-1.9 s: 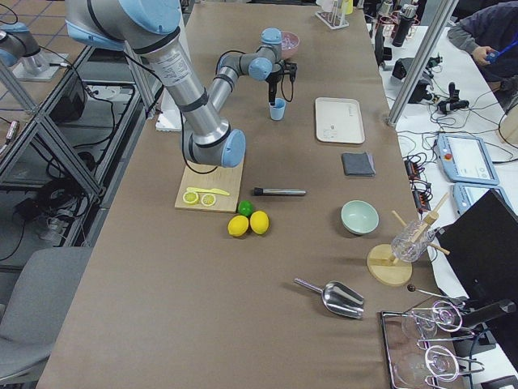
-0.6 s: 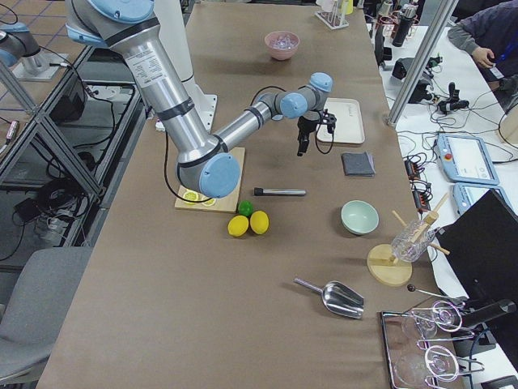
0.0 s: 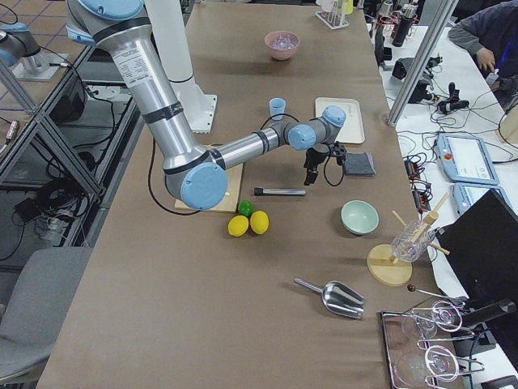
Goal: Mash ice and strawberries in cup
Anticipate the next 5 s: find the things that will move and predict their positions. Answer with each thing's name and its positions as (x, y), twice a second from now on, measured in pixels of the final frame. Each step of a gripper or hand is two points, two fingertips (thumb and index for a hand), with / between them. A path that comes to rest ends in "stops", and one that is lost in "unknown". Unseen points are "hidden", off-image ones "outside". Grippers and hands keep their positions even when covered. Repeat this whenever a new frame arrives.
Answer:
steel muddler with black tip: (280, 192) (280, 192) (280, 192) (280, 192) (280, 191) (282, 183) (285, 174) (287, 163) (287, 134) (287, 105) (286, 80)
bystander's hand: (494, 62)/(491, 71) (498, 61)/(494, 69) (500, 61)/(496, 68) (498, 63)/(495, 70) (496, 64)/(494, 73) (496, 62)/(494, 72) (497, 60)/(494, 70) (497, 58)/(495, 69) (498, 56)/(495, 66) stops
robot's right gripper: (305, 169)/(305, 185) (301, 176)/(302, 193) (299, 183)/(300, 199) (298, 184)/(298, 198) (295, 183)/(294, 195) (294, 186)/(293, 196) (293, 185)/(293, 190) (303, 160)/(304, 165) (314, 131)/(316, 136) (304, 85)/(307, 89) (296, 60)/(299, 64)

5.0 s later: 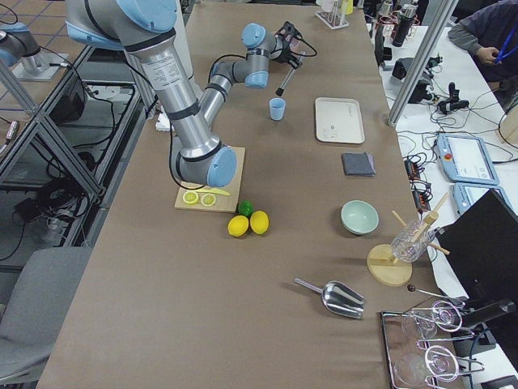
robot's right gripper: (296, 61)/(300, 65) (293, 55)/(297, 59) (290, 72)/(294, 76) (284, 80)/(288, 84) (285, 57)/(289, 61) (285, 48)/(289, 52) (290, 58)/(294, 61) (294, 73)/(297, 77) (292, 81)/(296, 85) (298, 64)/(302, 68) (301, 57)/(304, 62)

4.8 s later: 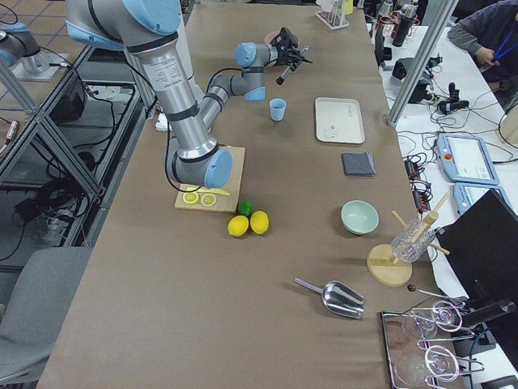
steel muddler with black tip: (292, 66) (293, 87) (288, 116) (279, 148) (279, 169) (282, 186) (280, 191) stops
robot's left gripper: outside outside outside/(279, 0) stops
robot's right gripper: (300, 55)/(303, 60) (304, 72)/(306, 77) (306, 113)/(307, 119) (295, 150)/(295, 156) (293, 171)/(293, 176) (296, 189)/(296, 194) (295, 190)/(295, 196) (293, 189)/(293, 196) (299, 178)/(300, 195) (309, 181)/(311, 200) (302, 203)/(305, 226)

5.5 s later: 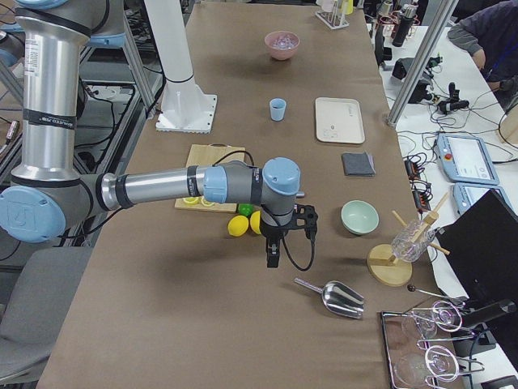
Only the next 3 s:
robot's right gripper: (270, 238)/(270, 265) (267, 238)/(266, 266) (270, 234)/(270, 262) (273, 229)/(274, 256) (274, 225)/(275, 252) (274, 224)/(276, 251) (274, 221)/(277, 248)

